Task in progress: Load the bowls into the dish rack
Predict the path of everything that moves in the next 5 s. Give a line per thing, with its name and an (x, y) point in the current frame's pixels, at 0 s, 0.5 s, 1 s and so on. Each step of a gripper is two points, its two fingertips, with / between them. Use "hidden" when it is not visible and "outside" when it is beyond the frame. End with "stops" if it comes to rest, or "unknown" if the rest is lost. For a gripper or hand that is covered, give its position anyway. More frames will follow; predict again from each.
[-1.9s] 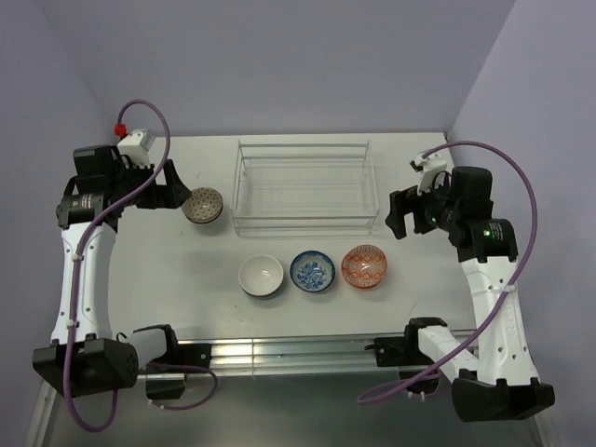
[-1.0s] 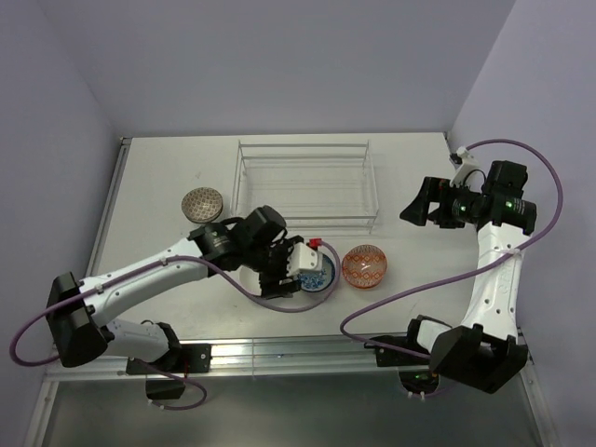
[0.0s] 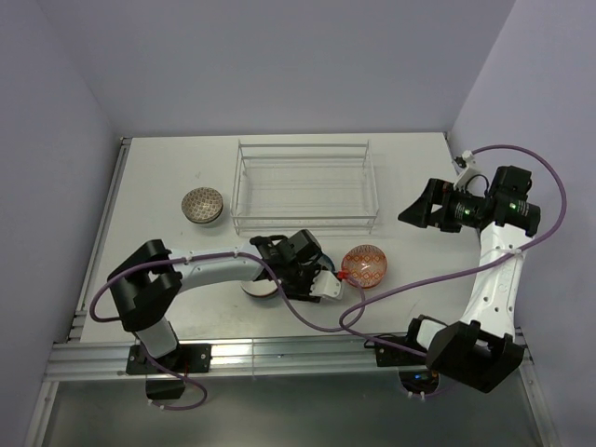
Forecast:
blue floral bowl: (312, 271) (312, 271) (310, 240) (291, 181) (284, 153) (289, 153) (290, 153) (289, 154) (287, 157) (282, 152) (269, 168)
robot's left gripper: (309, 287)/(305, 300) (312, 290)/(312, 291) (315, 273)/(315, 275) (302, 196)/(303, 198) (292, 165)/(293, 166) (297, 166)/(297, 167) (297, 166)/(298, 166) (295, 167)/(296, 167) (277, 162)/(290, 170) (223, 154)/(246, 160) (171, 158)/(192, 153)
robot's right gripper: (400, 216)/(423, 220) (400, 213)/(422, 218) (411, 177)/(428, 181) (399, 132)/(409, 142) (326, 131)/(335, 146) (292, 144)/(305, 159) (286, 147)/(299, 164) (285, 151)/(295, 165) (285, 152)/(298, 166) (280, 145)/(296, 155) (255, 164)/(276, 167)

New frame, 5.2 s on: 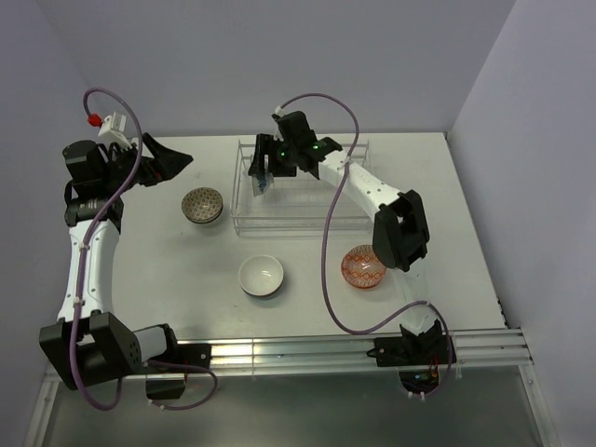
blue floral bowl: (263, 176) (263, 177) (261, 180) (258, 182) (255, 182) (250, 183) (250, 183) (250, 183) hidden hidden (250, 183)
robot's left gripper: (170, 163)/(191, 157) (168, 163)/(188, 158) (168, 166)/(187, 160) (168, 168)/(188, 162) (167, 169)/(187, 164) (166, 170)/(187, 166) (169, 178)/(191, 180) (192, 201)/(212, 220) (270, 221)/(277, 248) (348, 238)/(355, 264) (369, 271)/(376, 294)
robot's right gripper: (251, 173)/(272, 174) (252, 175)/(273, 174) (249, 180)/(270, 178) (247, 181)/(269, 179) (242, 184)/(267, 180) (235, 186)/(262, 182) (250, 165)/(278, 162) (308, 164)/(336, 162) (364, 207)/(393, 205) (404, 220)/(432, 229) (410, 212)/(436, 224)

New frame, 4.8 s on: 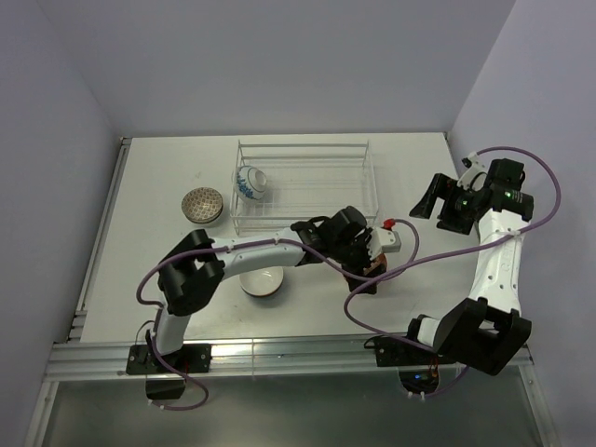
bowl with red interior and blue zigzag exterior: (364, 266) (364, 266) (364, 266) (370, 260) (366, 262) (364, 251) (341, 211) (298, 160) (291, 156) stops
robot's left gripper: (369, 267)/(375, 291) (374, 272)/(381, 291) (377, 280)/(379, 286) (377, 279)/(377, 279) (372, 281)/(372, 281) (373, 268)/(373, 268) (349, 212)/(349, 212) (304, 165)/(304, 165) (296, 163)/(296, 163) stops
robot's right gripper: (411, 213)/(437, 225) (410, 210)/(435, 222) (410, 209)/(436, 220) (410, 208)/(435, 220) (410, 207)/(435, 218) (411, 198)/(436, 209) (408, 173)/(428, 187) (357, 138)/(373, 152) (306, 149)/(320, 163) (291, 155)/(305, 169) (290, 156)/(305, 169)

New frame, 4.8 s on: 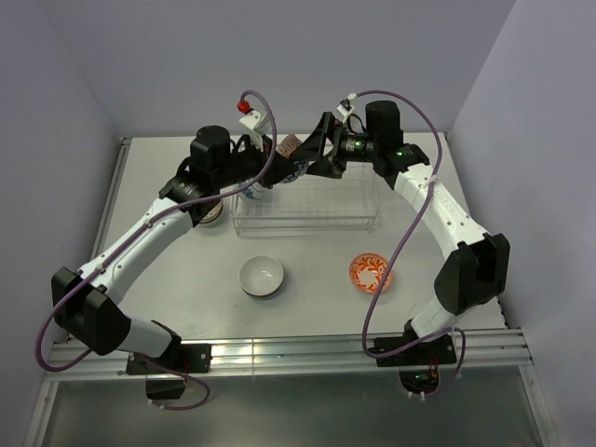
bowl with red interior and blue zigzag exterior: (292, 157) (292, 161) (292, 164) (292, 162) (293, 159) (287, 165) (281, 170) (281, 178) (280, 180) (276, 182) (270, 183)
robot's left gripper: (298, 166)/(298, 166) (298, 171)/(298, 171) (297, 172)/(297, 172) (283, 167)/(297, 177) (230, 156)/(255, 164) (186, 156)/(212, 158) (184, 161)/(209, 162) (184, 163)/(209, 163) (184, 166)/(208, 166) stops
robot's right gripper: (290, 156)/(305, 170) (291, 158)/(304, 169) (291, 159)/(303, 170) (290, 160)/(303, 169) (290, 153)/(306, 161) (276, 169)/(294, 173) (270, 169)/(291, 169) (271, 178)/(292, 178) (268, 179)/(289, 178) (264, 181)/(287, 180) (259, 182)/(284, 180)

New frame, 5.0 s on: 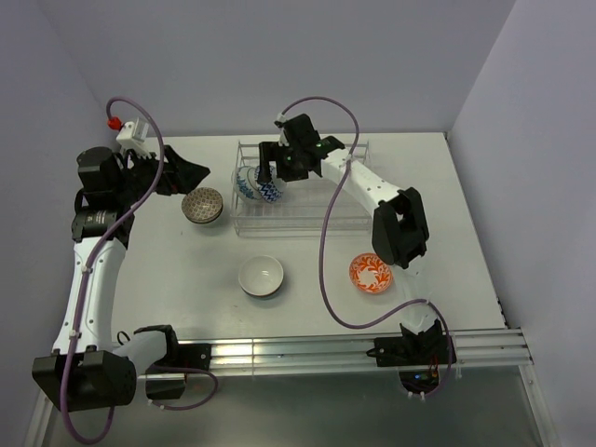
orange and white floral bowl: (371, 273) (371, 273) (371, 273) (371, 273) (371, 273) (371, 273) (361, 268) (345, 257) (311, 203) (298, 175) (301, 173)
robot's left gripper: (184, 168)/(208, 169) (195, 170)/(218, 182) (300, 217)/(307, 244) (349, 255)/(340, 281) (363, 275)/(349, 296) (364, 282)/(357, 290) (353, 286)/(353, 287) (340, 281)/(340, 281) (318, 228)/(318, 228) (307, 195)/(307, 196) (308, 193)/(309, 194)
robot's right gripper: (259, 182)/(284, 180) (274, 159)/(301, 155) (353, 166)/(379, 169) (388, 172)/(411, 181) (389, 184)/(411, 193) (388, 191)/(409, 200) (387, 189)/(407, 199) (388, 171)/(405, 182) (376, 159)/(389, 172) (324, 164)/(338, 173) (304, 171)/(317, 178)

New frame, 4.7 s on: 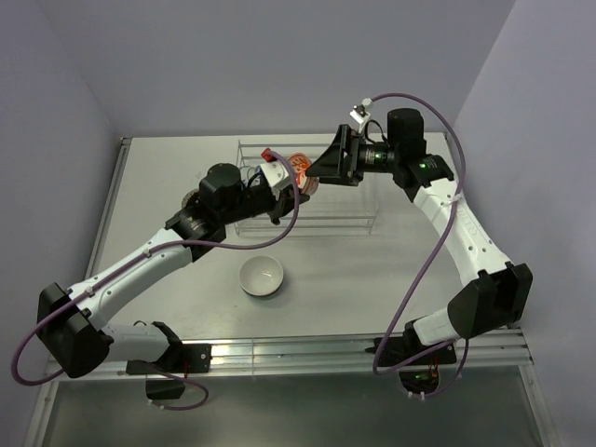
orange and white floral bowl: (301, 174) (300, 172) (300, 170) (299, 167) (302, 164) (310, 165) (301, 176) (299, 177) (298, 179) (295, 180) (291, 184)
robot's left gripper: (309, 194)/(309, 195) (309, 191)/(310, 191) (309, 190)/(309, 191) (301, 181)/(309, 195) (278, 173)/(298, 200) (213, 150)/(241, 157) (178, 163)/(204, 161) (176, 166)/(202, 164) (176, 168)/(202, 167) stops
robot's right gripper: (306, 171)/(320, 178) (302, 171)/(314, 180) (302, 171)/(310, 180) (300, 171)/(308, 181) (303, 155)/(316, 163) (301, 165)/(321, 169) (290, 177)/(311, 177) (287, 180)/(308, 180) (285, 180)/(307, 179) (284, 180)/(306, 179) (276, 183)/(301, 182)

